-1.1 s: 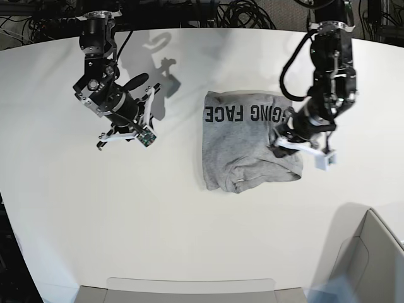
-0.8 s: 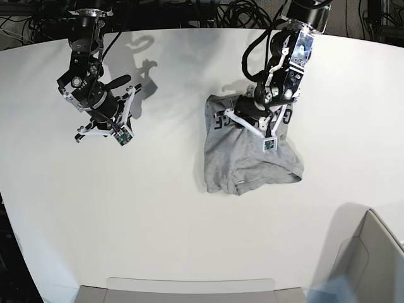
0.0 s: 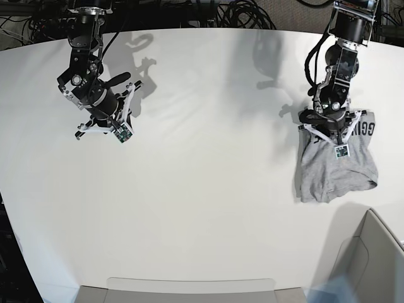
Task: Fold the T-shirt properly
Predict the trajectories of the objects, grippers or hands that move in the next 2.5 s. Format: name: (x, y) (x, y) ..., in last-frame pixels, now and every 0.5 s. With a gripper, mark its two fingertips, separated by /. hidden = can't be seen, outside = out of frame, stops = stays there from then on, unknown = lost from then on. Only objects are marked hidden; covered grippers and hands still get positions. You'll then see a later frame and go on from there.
robot's left gripper: (330, 126)/(322, 127) (372, 168)/(362, 171) (358, 59)/(349, 60) outside outside outside
robot's right gripper: (123, 132)/(123, 132) (142, 150)/(141, 151) (121, 69)/(120, 70) (93, 13)/(92, 13) outside outside

